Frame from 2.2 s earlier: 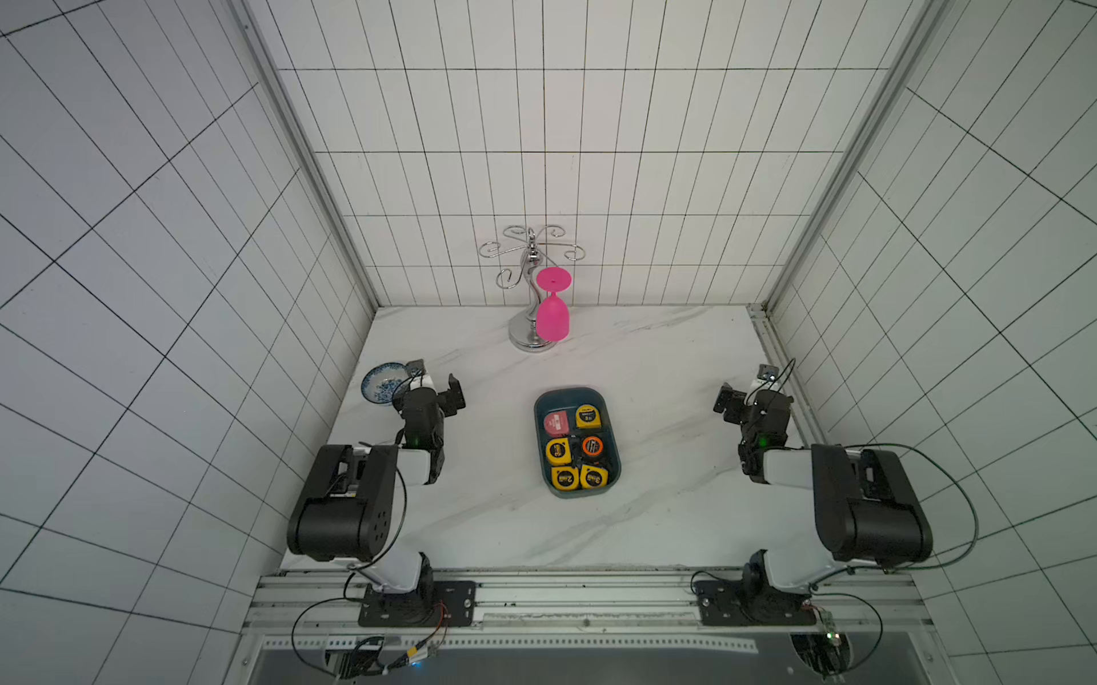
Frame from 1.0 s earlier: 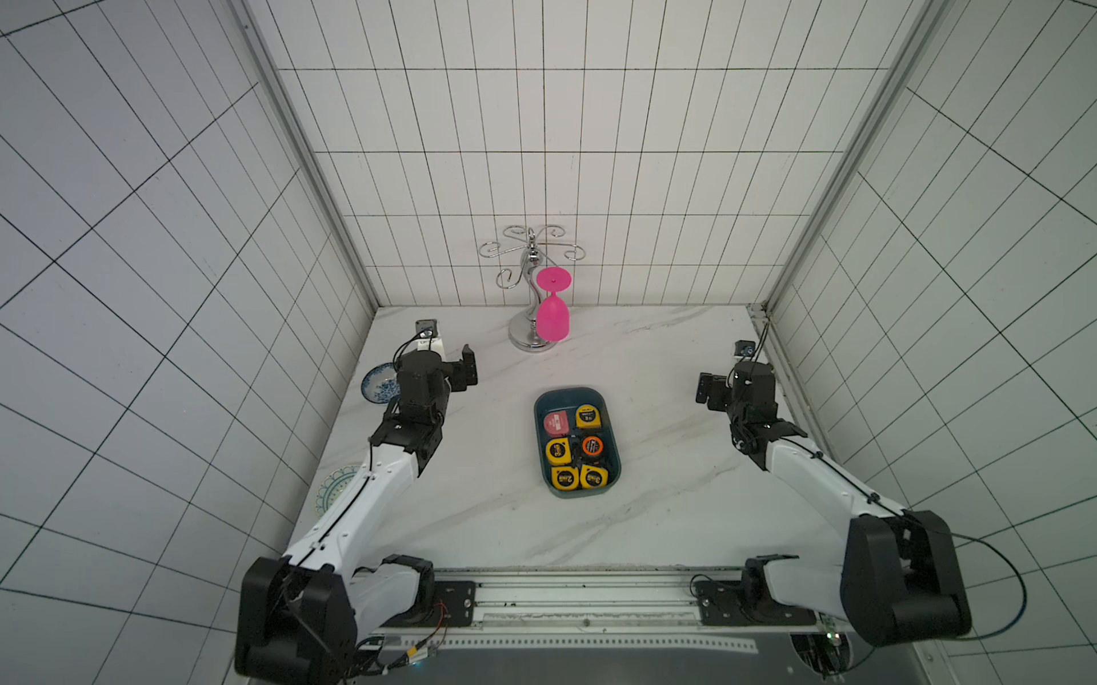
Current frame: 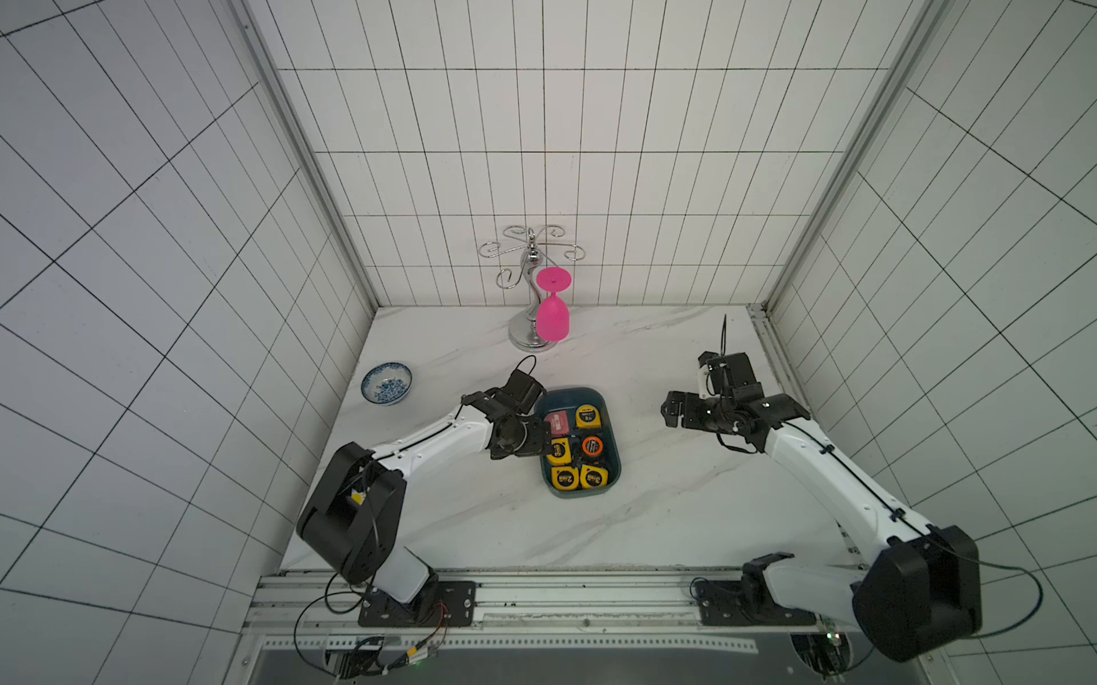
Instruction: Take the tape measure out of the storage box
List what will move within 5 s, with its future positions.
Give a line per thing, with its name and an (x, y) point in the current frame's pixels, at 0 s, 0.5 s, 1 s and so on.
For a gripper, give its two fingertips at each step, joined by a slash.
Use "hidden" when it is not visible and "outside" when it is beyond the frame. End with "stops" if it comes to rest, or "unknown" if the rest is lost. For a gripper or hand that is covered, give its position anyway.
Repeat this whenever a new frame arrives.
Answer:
dark teal storage box: (578, 442) (568, 443) (555, 445) (547, 447) stops
yellow tape measure: (559, 450) (551, 450) (539, 451) (528, 452) (528, 452) (528, 452) (528, 452) (528, 452) (526, 451) (525, 445) (535, 426)
orange and black tape measure: (591, 447) (583, 450) (572, 453) (564, 454) stops
pink tape measure: (555, 423) (550, 423) (545, 423) hidden hidden hidden hidden hidden hidden hidden (531, 425)
yellow tape measure: (588, 418) (583, 420) (575, 422) (567, 423) stops
yellow tape measure: (566, 478) (555, 479) (540, 479) (528, 479) stops
yellow tape measure: (593, 478) (582, 480) (567, 482) (555, 483) stops
robot's left gripper: (513, 450)/(548, 446) (505, 455)/(539, 453) (478, 456)/(514, 453) (509, 434)/(546, 436) (516, 441)/(550, 444) (515, 447)/(546, 449) (518, 449)/(545, 450) (514, 449)/(541, 450) (516, 451)/(539, 452) (510, 439)/(534, 439) (519, 420)/(544, 414)
robot's right gripper: (661, 410)/(703, 416) (662, 413)/(704, 418) (661, 414)/(702, 419) (658, 415)/(699, 421) (656, 417)/(696, 424) (654, 416)/(694, 424) (654, 414)/(691, 421) (652, 411)/(688, 418) (652, 409)/(686, 417) (650, 409)/(684, 417) (631, 404)/(661, 410)

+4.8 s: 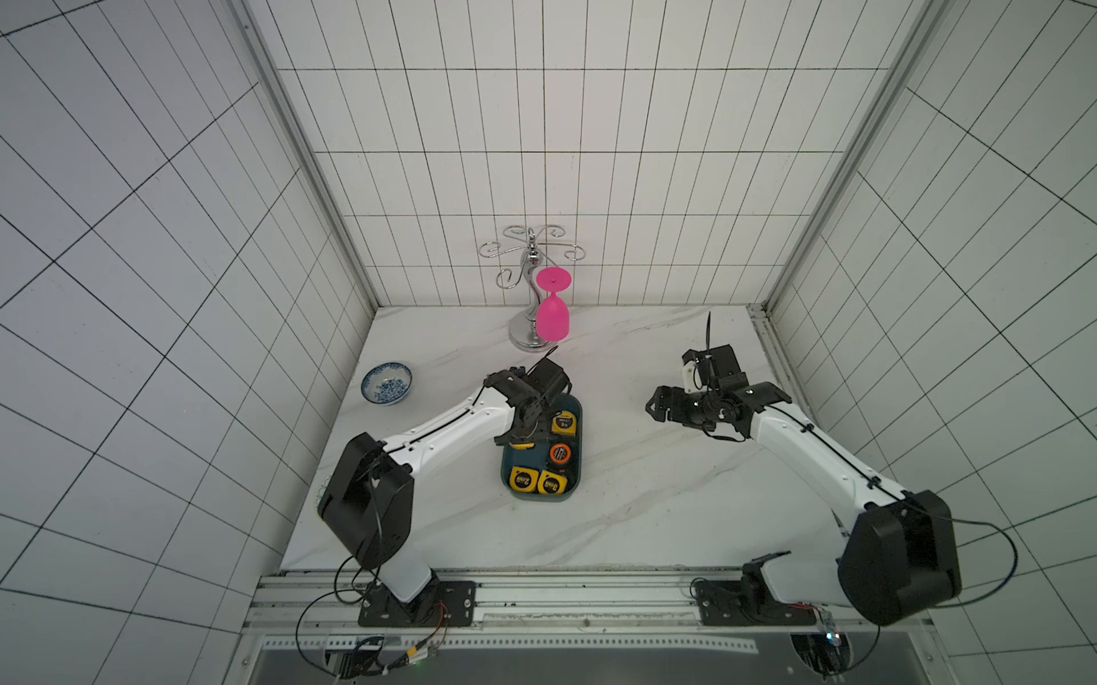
yellow tape measure: (523, 438) (548, 420) (573, 413) (587, 407) (599, 404) (612, 401) (651, 399) (665, 409) (668, 420) stops
robot's left gripper: (508, 434)/(533, 432) (541, 414)/(564, 403) (570, 413)/(590, 398) (579, 408)/(598, 394) (588, 404)/(607, 389) (584, 402)/(611, 386) (528, 421)/(568, 419) (529, 431)/(565, 435) (533, 440)/(568, 447) (535, 446)/(569, 455) (538, 456)/(572, 466)
robot's right gripper: (646, 408)/(679, 415) (610, 419)/(637, 422) (593, 404)/(616, 402) (588, 403)/(608, 399) (589, 402)/(598, 400) (602, 400)/(608, 399) (647, 407)/(653, 411) (663, 411)/(669, 417) (663, 421)/(676, 434) (666, 423)/(692, 447) (671, 425)/(700, 450)

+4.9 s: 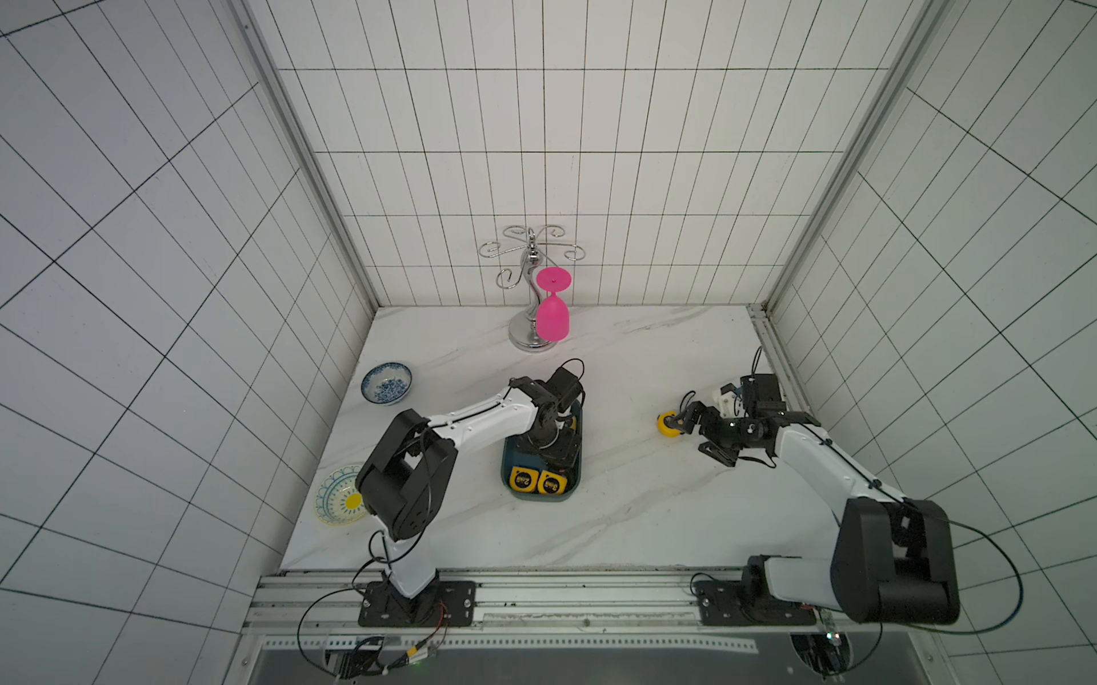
orange and black tape measure: (560, 454) (557, 453) (554, 452) (552, 450) (548, 434) (562, 412) (577, 396) (588, 396) (591, 397) (625, 380) (632, 380)
robot's left gripper: (538, 453)/(571, 462) (535, 454)/(565, 462) (541, 449)/(570, 457) (544, 450)/(567, 455) (535, 433)/(560, 434) (554, 407)/(577, 396) (573, 395)/(591, 378) (589, 400)/(605, 381) (590, 402)/(606, 383) (567, 395)/(597, 368) (538, 410)/(570, 386)
robot's right gripper: (671, 423)/(699, 448) (671, 425)/(700, 450) (671, 426)/(700, 450) (670, 426)/(699, 450) (638, 423)/(668, 437) (597, 417)/(628, 418) (586, 395)/(614, 393) (583, 393)/(609, 388) (592, 391)/(603, 389) (624, 377)/(634, 380) (635, 378)/(643, 385)

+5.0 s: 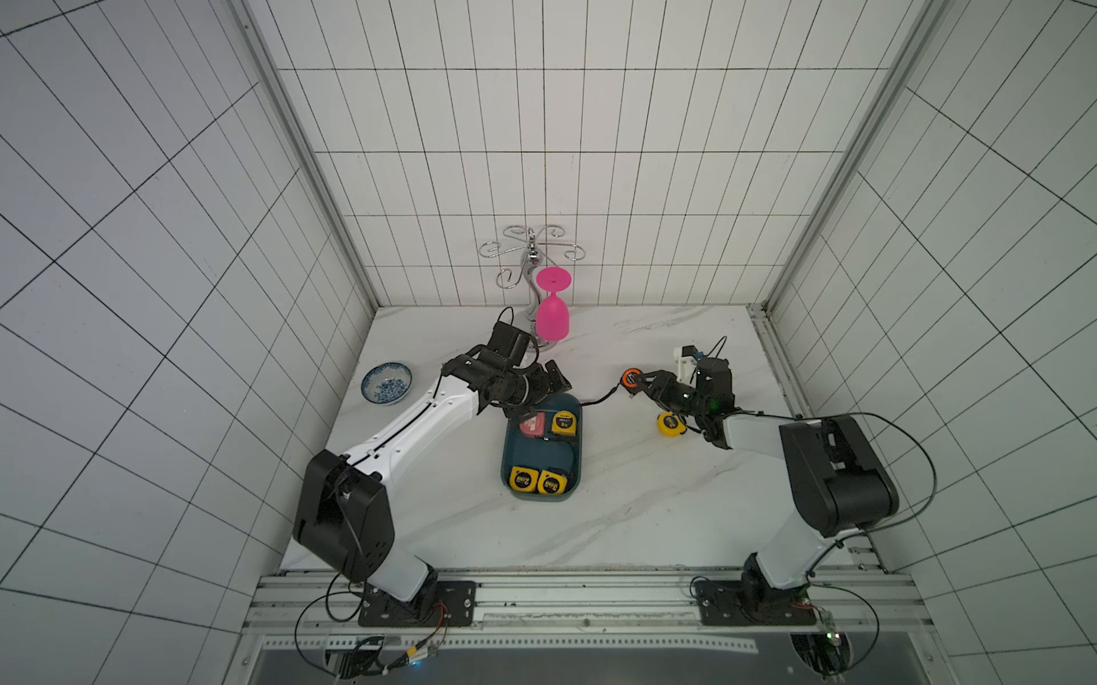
robot's left gripper: (537, 411)/(570, 387) (526, 415)/(559, 390) (519, 419)/(554, 398) (507, 428)/(545, 412) (521, 417)/(557, 417) (517, 421)/(549, 424) (518, 422)/(545, 424) stops
robot's right gripper: (636, 376)/(643, 383) (645, 363)/(651, 372) (644, 372)/(653, 383) (647, 375)/(663, 393) (655, 359)/(677, 381) (659, 370)/(682, 393) (659, 372)/(681, 394) (658, 374)/(680, 396) stops

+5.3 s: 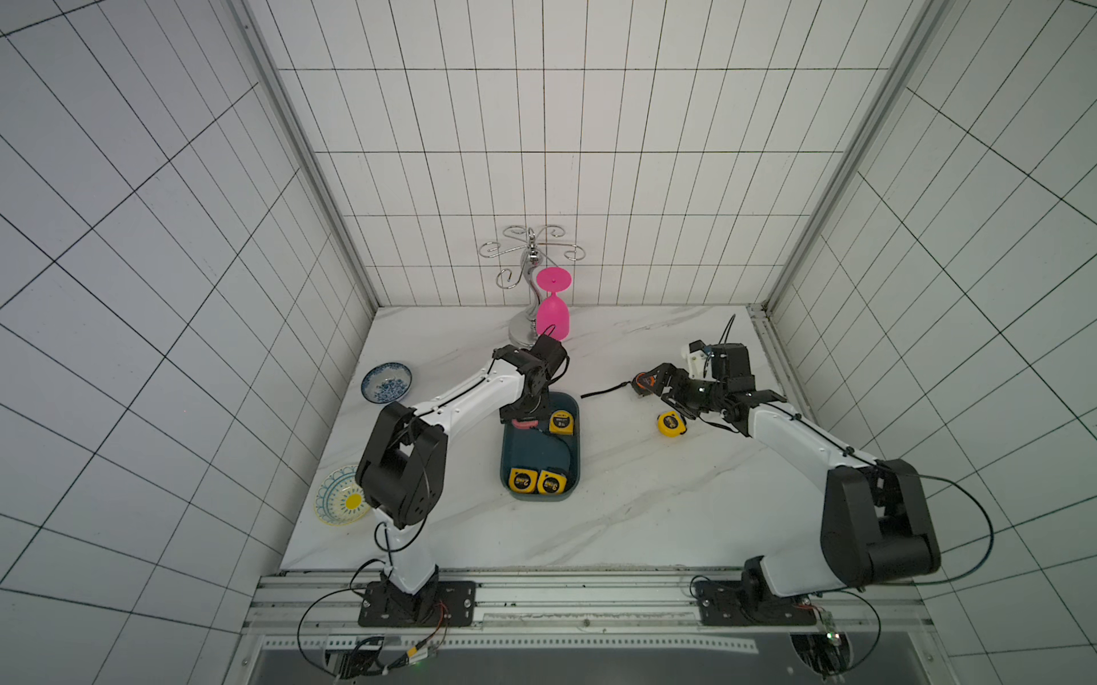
pink tape measure: (524, 420) (544, 392) (568, 375) (575, 377) (580, 385) (584, 389) (610, 398) (641, 431) (652, 456) (655, 466) (656, 469)
robot's left gripper: (512, 417)/(537, 414) (527, 381)/(552, 372) (562, 378)/(584, 363) (564, 378)/(585, 362) (574, 391)/(593, 375) (575, 391)/(593, 374) (538, 396)/(576, 379) (512, 424)/(554, 414) stops
robot's right gripper: (638, 379)/(661, 397) (608, 392)/(633, 401) (583, 384)/(606, 386) (579, 380)/(599, 381) (578, 381)/(592, 380) (580, 381)/(585, 381) (616, 389)/(620, 393) (641, 435)/(646, 440) (649, 455)/(656, 461) (652, 464)/(667, 477) (660, 470)/(694, 494)

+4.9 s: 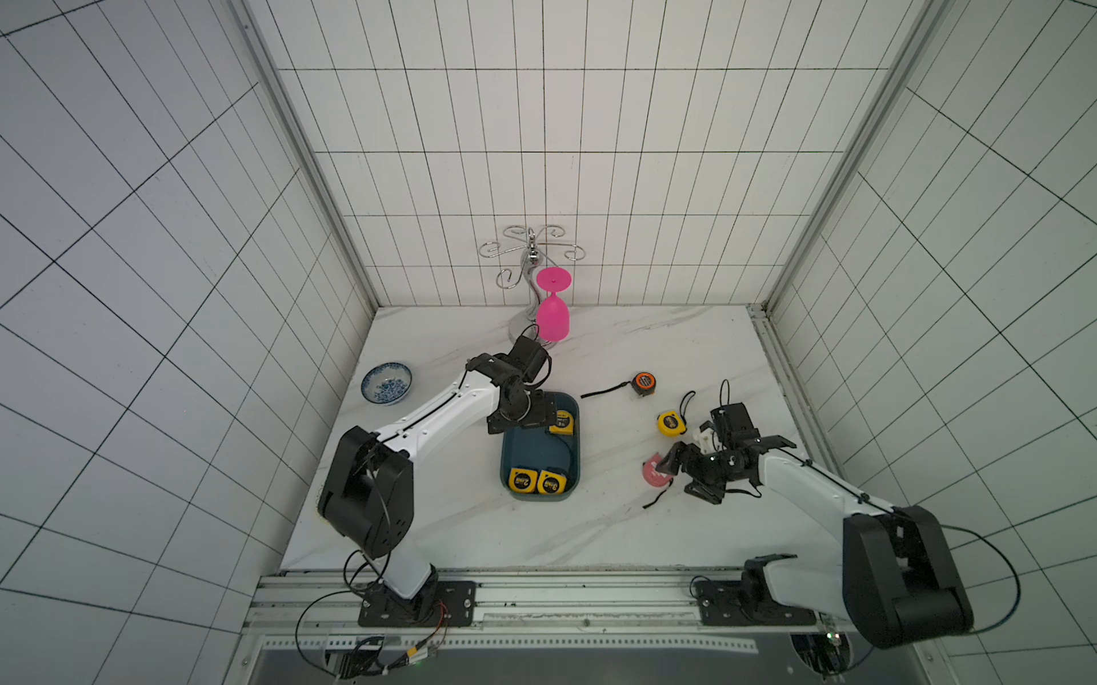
yellow tape measure: (560, 423) (560, 423) (560, 423) (560, 423) (555, 420) (553, 420) (551, 420) (550, 416) (570, 400) (600, 392) (614, 394)
robot's left gripper: (510, 427)/(551, 421) (526, 422)/(565, 424) (539, 430)/(576, 433) (536, 422)/(573, 427) (531, 418)/(568, 424) (536, 418)/(568, 424) (543, 417)/(565, 422) (535, 412)/(559, 412) (565, 403)/(586, 390) (596, 397)/(615, 380) (613, 397)/(632, 380)
robot's right gripper: (657, 469)/(685, 490) (667, 450)/(703, 473) (669, 450)/(705, 474) (668, 448)/(703, 471) (666, 445)/(701, 468) (666, 443)/(700, 466) (664, 441)/(699, 464) (647, 438)/(680, 456) (621, 416)/(649, 426) (612, 396)/(637, 401) (612, 389)/(633, 392)

